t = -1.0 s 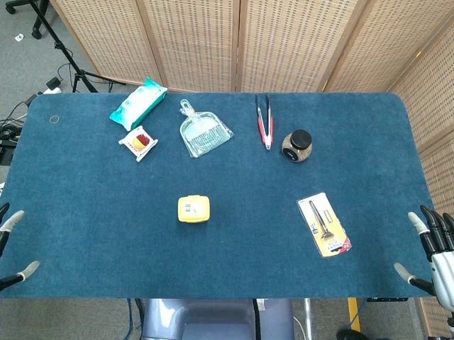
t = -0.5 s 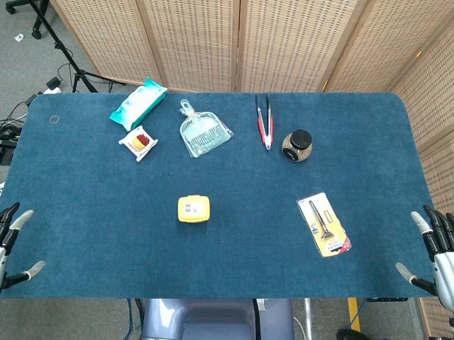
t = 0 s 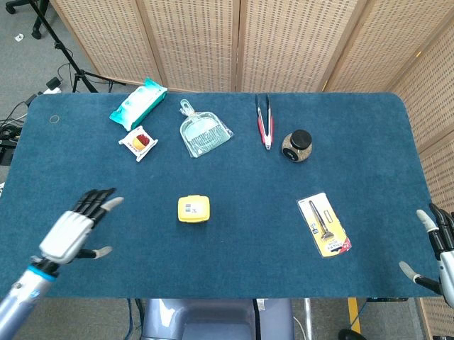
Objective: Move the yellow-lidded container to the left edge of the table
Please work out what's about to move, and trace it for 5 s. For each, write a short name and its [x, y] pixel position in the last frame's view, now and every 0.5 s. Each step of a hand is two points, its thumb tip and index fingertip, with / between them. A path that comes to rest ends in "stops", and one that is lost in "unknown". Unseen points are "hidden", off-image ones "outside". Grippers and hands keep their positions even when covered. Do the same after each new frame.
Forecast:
green container with yellow lid: [194, 209] [194, 209] [194, 211] [172, 206] [104, 208] [83, 214] [81, 216] [81, 216] [81, 217] [80, 219] [77, 225]
left robot hand: [111, 248]/[123, 198] [182, 239]/[199, 194] [204, 228]/[217, 186] [183, 220]/[189, 197] [116, 222]/[124, 199] [96, 230]/[110, 204] [73, 235]/[83, 195] [69, 239]/[74, 192] [78, 237]/[81, 199] [81, 235]/[84, 203] [75, 240]/[83, 209]
right robot hand: [400, 262]/[417, 210] [406, 256]/[427, 204] [413, 248]/[438, 195] [408, 247]/[429, 195] [401, 249]/[419, 197] [397, 249]/[413, 199] stops

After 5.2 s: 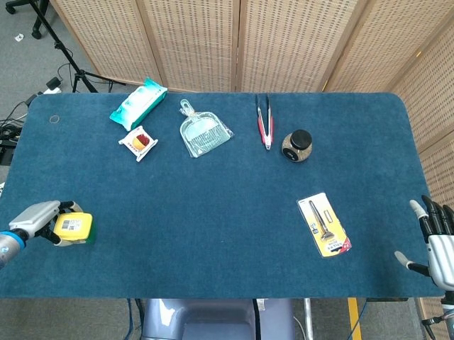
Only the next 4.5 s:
green container with yellow lid: [75, 228] [77, 232] [79, 225] [79, 225] [79, 225] [78, 225] [77, 225] [78, 240] [77, 218] [78, 216]
left robot hand: [72, 243]/[82, 212] [77, 238]/[87, 204] [76, 218]/[81, 174] [62, 234]/[68, 190] [66, 242]/[75, 200] [68, 242]/[78, 204] [67, 240]/[79, 208] [67, 251]/[82, 222] [70, 224]/[79, 189] [66, 217]/[71, 170]

